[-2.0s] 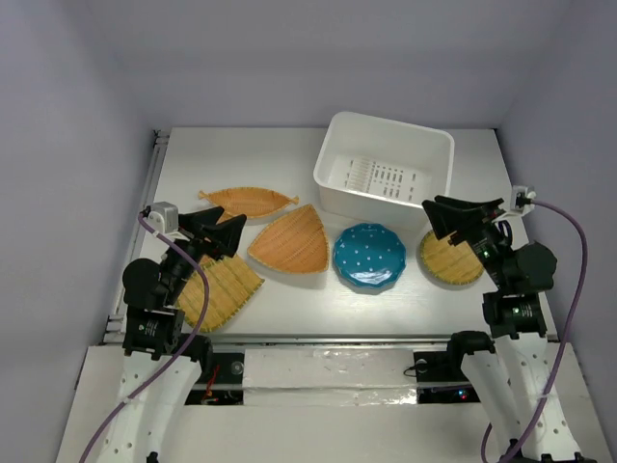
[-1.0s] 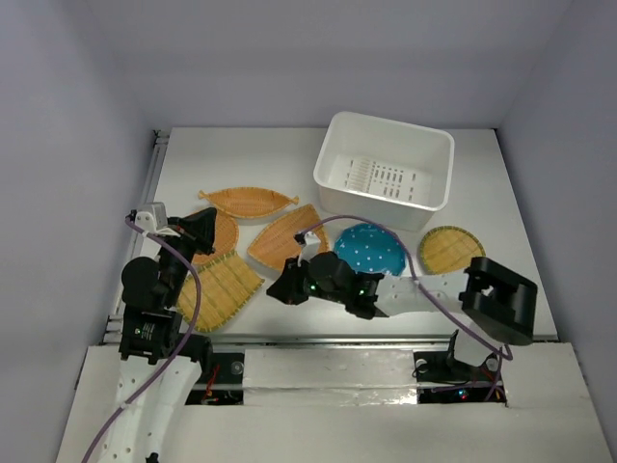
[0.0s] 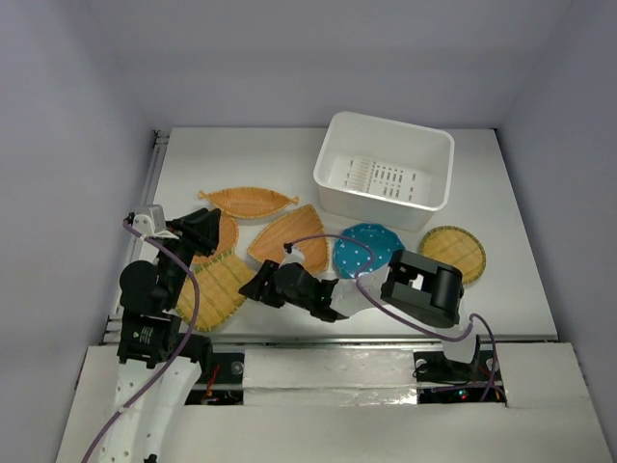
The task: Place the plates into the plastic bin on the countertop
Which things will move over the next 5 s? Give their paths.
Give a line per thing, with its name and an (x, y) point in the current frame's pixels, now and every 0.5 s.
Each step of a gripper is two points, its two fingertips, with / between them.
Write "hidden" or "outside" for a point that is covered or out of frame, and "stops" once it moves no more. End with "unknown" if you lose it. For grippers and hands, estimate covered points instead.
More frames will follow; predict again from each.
square yellow-green bamboo tray: (217, 290) (214, 292) (221, 277) (286, 217) (383, 152) (400, 167) (391, 189) stops
robot's left gripper: (208, 207)/(218, 207) (209, 208)/(219, 208) (208, 208)/(218, 208) (196, 208)/(206, 207) (204, 207)/(218, 206) (231, 213)/(244, 212) (251, 238)/(268, 235) (247, 263)/(267, 255) (255, 261)/(269, 253) (256, 258)/(266, 251) (257, 254)/(260, 252)
robot's right gripper: (240, 288)/(251, 292) (242, 290)/(244, 290) (247, 287)/(247, 287) (302, 217)/(302, 217) (423, 160)/(423, 160) (418, 174)/(418, 174) (409, 165)/(415, 171) (420, 147)/(436, 159) (412, 164)/(429, 172) (408, 169)/(425, 175) (408, 170)/(425, 176)

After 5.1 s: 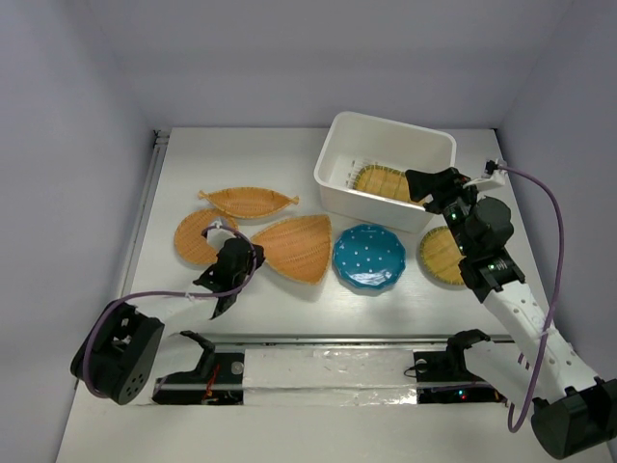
triangular orange wicker plate: (297, 247) (280, 249) (277, 224) (301, 193) (347, 162) (369, 167) (369, 178) stops
robot's left gripper: (258, 249)/(260, 247) (242, 251)/(244, 249) (235, 228)/(237, 226) (256, 186)/(258, 185) (310, 143)/(313, 142) (340, 144)/(342, 144) (338, 157)/(350, 155) (288, 172)/(297, 171) (241, 207)/(243, 207) (218, 213)/(224, 213) (219, 215)/(225, 215)
robot's right gripper: (409, 170)/(425, 176) (410, 170)/(426, 176) (417, 173)/(419, 174) (426, 175)/(427, 176) (431, 177)/(431, 177) (428, 177)/(429, 178) (427, 178)/(428, 178) (381, 190)/(381, 190) (287, 216)/(293, 216) (243, 233)/(252, 234) (231, 242)/(240, 244)

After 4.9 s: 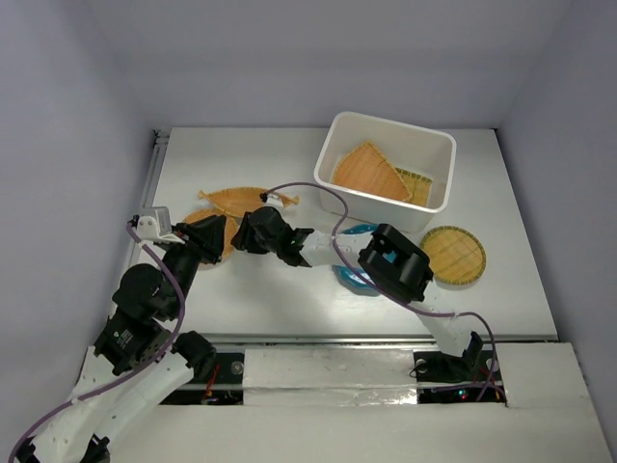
round orange wicker plate: (206, 236) (205, 236) (208, 240) (250, 227) (352, 174) (387, 168) (372, 171) (401, 163) (386, 179) stops
robot's left gripper: (218, 214)/(225, 214) (219, 216)/(225, 216) (216, 216)/(223, 216) (195, 217)/(208, 215) (194, 217)/(208, 214) (208, 217)/(223, 214) (216, 217)/(232, 213) (217, 217)/(233, 213) (230, 226)/(244, 221) (234, 238)/(252, 226) (234, 242)/(247, 227)
robot's right gripper: (234, 239)/(244, 241) (227, 244)/(234, 245) (235, 248)/(235, 248) (264, 222)/(264, 222) (391, 166)/(391, 166) (404, 192)/(404, 192) (395, 191)/(395, 191) (417, 178)/(417, 178) (402, 172)/(418, 183) (439, 167)/(439, 167) (420, 183)/(427, 184)

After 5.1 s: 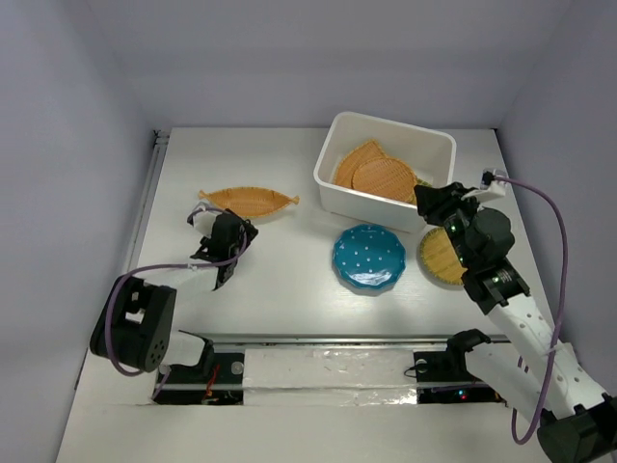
fish-shaped wicker plate: (248, 202) (248, 202) (249, 201) (259, 199) (258, 210) (264, 208) (260, 197) (275, 166) (342, 151) (363, 165) (374, 174)
robot's left gripper: (237, 240)/(250, 225) (242, 229)/(253, 216) (245, 218)/(254, 207) (244, 212)/(245, 210) (234, 219)/(243, 210) (245, 215)/(250, 212) (245, 217)/(247, 216) (246, 176)/(247, 174) (336, 133)/(338, 132) (366, 147)/(368, 146) (343, 144)/(359, 142)
robot's right gripper: (416, 185)/(423, 187) (408, 188)/(414, 189) (407, 189)/(413, 191) (415, 187)/(422, 189) (419, 188)/(425, 189) (418, 188)/(424, 189) (420, 188)/(426, 189) (429, 190)/(429, 190) (436, 191)/(436, 191) stops

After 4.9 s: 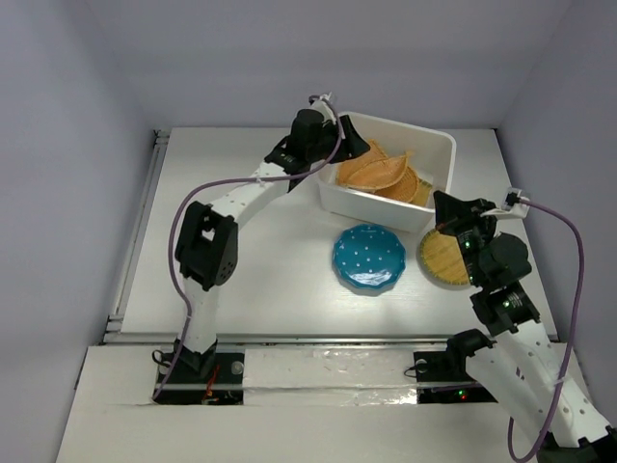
blue polka-dot plate: (369, 256) (369, 256) (369, 256) (369, 256) (371, 256) (367, 261) (347, 267) (339, 254) (341, 234) (366, 178) (376, 161)
robot's left gripper: (353, 149)/(368, 146) (324, 172)/(326, 172) (323, 248)/(337, 250) (332, 253)/(344, 255) (340, 251)/(343, 251) (332, 256)/(334, 256) (313, 260)/(315, 260) (302, 242)/(304, 242) (301, 211)/(304, 210) (334, 137)/(337, 137) (347, 148)/(350, 148)
robot's right gripper: (438, 190)/(438, 190) (431, 194)/(431, 194) (441, 198)/(441, 198) (444, 201)/(444, 201) (444, 201)/(444, 201) (445, 201)/(445, 201) stops

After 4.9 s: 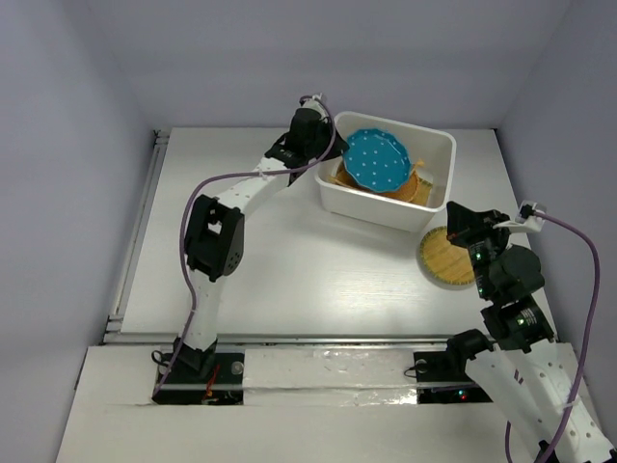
round yellow-green bamboo plate: (452, 255) (452, 255) (452, 255) (452, 255) (452, 255) (458, 255) (418, 250) (377, 215) (380, 140) (373, 162) (371, 166)
robot's left gripper: (346, 145)/(349, 145) (338, 130)/(359, 128) (362, 232)/(374, 234) (404, 273)/(419, 273) (423, 266)/(437, 264) (434, 263)/(437, 263) (389, 277)/(392, 276) (347, 228)/(350, 228) (357, 148)/(359, 147) (337, 157)/(362, 154) (283, 179)/(314, 181)
robot's right gripper: (449, 201)/(449, 201) (450, 201)/(450, 201) (454, 203)/(454, 203) (478, 204)/(480, 205) (474, 206)/(476, 207) (473, 207)/(475, 207) (472, 207)/(474, 208) (466, 208)/(468, 209) (461, 209)/(463, 209) (451, 210)/(453, 210) (440, 204)/(440, 204)

